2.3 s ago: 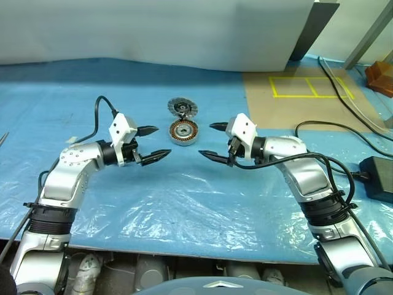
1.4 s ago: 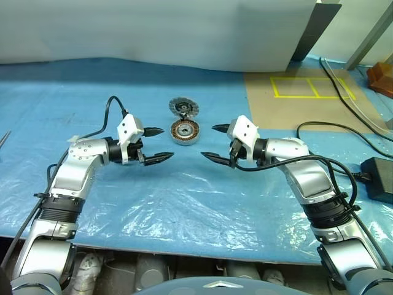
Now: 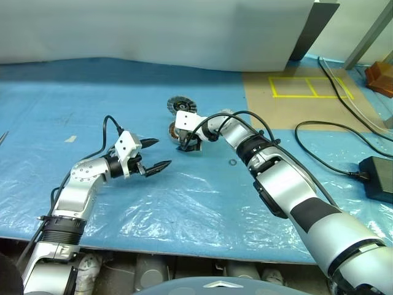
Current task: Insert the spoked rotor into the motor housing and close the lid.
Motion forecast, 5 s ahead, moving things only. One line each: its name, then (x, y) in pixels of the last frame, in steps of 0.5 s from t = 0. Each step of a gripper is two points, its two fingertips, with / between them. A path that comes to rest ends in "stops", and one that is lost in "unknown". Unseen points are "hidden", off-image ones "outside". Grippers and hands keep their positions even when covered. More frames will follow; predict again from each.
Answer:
round motor housing with copper coils: (184, 132) (185, 133) (184, 132) (183, 134) (190, 144) (196, 159) (194, 170) (193, 171) (196, 171) stops
round gray motor lid: (182, 106) (183, 108) (183, 108) (180, 111) (187, 120) (194, 133) (191, 143) stops
left gripper: (159, 140)/(172, 161) (161, 142)/(173, 163) (164, 143)/(176, 164) (166, 143)/(179, 164) (168, 145)/(180, 166) (168, 153)/(180, 175) (170, 158)/(181, 181) (172, 155)/(183, 178) (176, 155)/(186, 178) (182, 151)/(191, 176) (184, 151)/(193, 176)
right gripper: (181, 129)/(176, 149) (184, 130)/(181, 150) (185, 132)/(181, 152) (184, 134)/(182, 150) (192, 144)/(192, 157) (197, 159)/(197, 173) (196, 170)/(193, 187) (197, 164)/(197, 187) (222, 158)/(216, 176) (244, 155)/(230, 166) (239, 158)/(226, 169)

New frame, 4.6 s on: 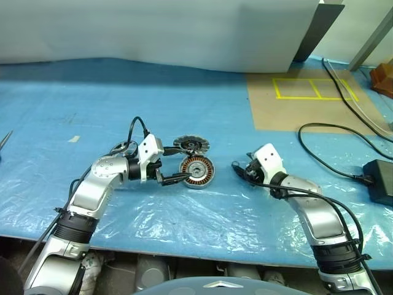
small dark ring washer: (235, 163) (235, 163) (236, 165) (213, 161) (199, 166) (196, 168) stops
left gripper: (183, 150)/(192, 175) (184, 151)/(193, 176) (185, 151)/(194, 176) (181, 157)/(188, 183) (178, 162)/(186, 188) (176, 164)/(184, 190) (174, 165)/(183, 191) (174, 165)/(182, 191) (174, 165)/(182, 190) (173, 164)/(181, 190) (169, 161)/(177, 186)
right gripper: (246, 154)/(232, 165) (238, 159)/(225, 170) (236, 163)/(232, 167) (213, 157)/(211, 163) (199, 162)/(197, 167) (195, 164)/(193, 169) (196, 163)/(193, 171) (198, 159)/(194, 174) (196, 160)/(193, 170) (193, 161)/(192, 167) (194, 163)/(193, 166)

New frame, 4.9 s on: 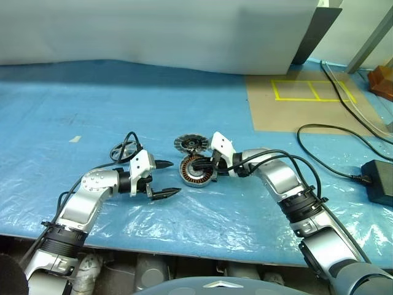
spoked metal rotor: (125, 152) (125, 152) (125, 152) (126, 152) (127, 152) (129, 147) (139, 147) (150, 147) (159, 146) stops
left gripper: (173, 164)/(181, 189) (154, 146)/(161, 171) (136, 128)/(140, 152) (132, 126)/(132, 150) (135, 133)/(128, 157) (136, 137)/(132, 153) (140, 138)/(137, 151) (146, 139)/(142, 150) (154, 127)/(150, 144) (163, 123)/(157, 145) (166, 127)/(160, 147)
right gripper: (192, 162)/(191, 165) (204, 168)/(204, 171) (217, 174)/(216, 177) (222, 175)/(221, 178) (223, 176)/(222, 178) (223, 176)/(222, 178) stops

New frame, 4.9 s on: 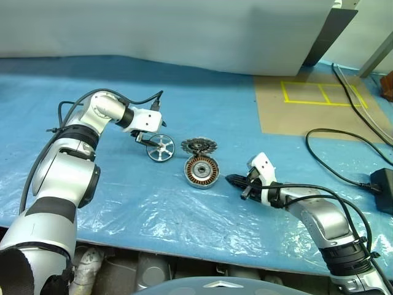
round gray motor lid: (199, 146) (199, 146) (199, 146) (200, 146) (200, 146) (203, 149) (207, 155) (210, 154) (209, 150) (210, 144) (210, 148)
spoked metal rotor: (160, 148) (161, 147) (161, 147) (160, 149) (163, 147) (173, 152) (187, 162) (188, 176) (193, 176) (209, 156) (202, 161)
left gripper: (166, 126)/(160, 146) (166, 133)/(159, 148) (164, 139)/(158, 150) (162, 141)/(156, 153) (165, 142)/(161, 151) (173, 147)/(171, 157) (184, 156)/(183, 168) (186, 168)/(184, 182) (191, 168)/(189, 181) (206, 149)/(206, 161) (199, 154)/(199, 166)

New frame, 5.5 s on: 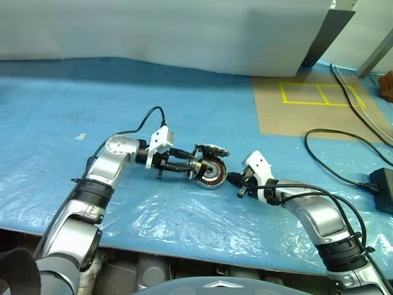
round motor housing with copper coils: (209, 172) (208, 171) (208, 171) (208, 171) (205, 171) (203, 170) (200, 170) (197, 168) stops
round gray motor lid: (212, 150) (211, 146) (210, 147) (211, 148) (209, 147) (207, 147) (203, 146) (196, 144) stops
spoked metal rotor: (197, 164) (205, 157) (204, 161) (208, 165) (205, 166) (202, 166) (200, 165) stops
left gripper: (195, 157)/(193, 169) (202, 150)/(202, 162) (201, 154)/(201, 166) (202, 152)/(200, 176) (194, 145)/(196, 170) (186, 141)/(190, 165) (184, 145)/(188, 169) (185, 148)/(189, 173) (183, 151)/(187, 176) (182, 153)/(187, 177) (180, 150)/(185, 174)
right gripper: (227, 175)/(225, 177) (226, 175)/(225, 178) (225, 175)/(224, 178) (225, 175)/(224, 178) (223, 166)/(222, 169) (216, 160)/(215, 162) (205, 157)/(204, 160) (200, 153)/(200, 156) (201, 153)/(199, 165) (200, 151)/(198, 171) (197, 150)/(195, 162)

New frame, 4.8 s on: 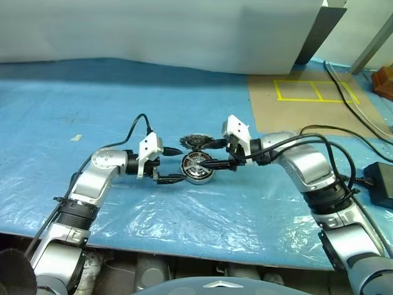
round gray motor lid: (197, 141) (196, 146) (199, 145) (199, 148) (201, 154) (202, 160) (202, 163) stops
left gripper: (183, 152)/(187, 177) (174, 146)/(181, 169) (173, 125)/(182, 144) (180, 110)/(189, 127) (202, 125)/(206, 145) (215, 143)/(215, 165) (212, 150)/(214, 170) (210, 155)/(212, 175) (210, 154)/(213, 173) (206, 145)/(212, 165) (196, 130)/(204, 149)
right gripper: (200, 146)/(198, 163) (192, 157)/(191, 159) (194, 159)/(194, 162) (204, 158)/(203, 161) (220, 158)/(220, 160) (231, 157)/(230, 159) (230, 157)/(230, 158) (230, 156)/(229, 158) (228, 155)/(228, 157) (226, 155)/(226, 157) (223, 155)/(223, 157)

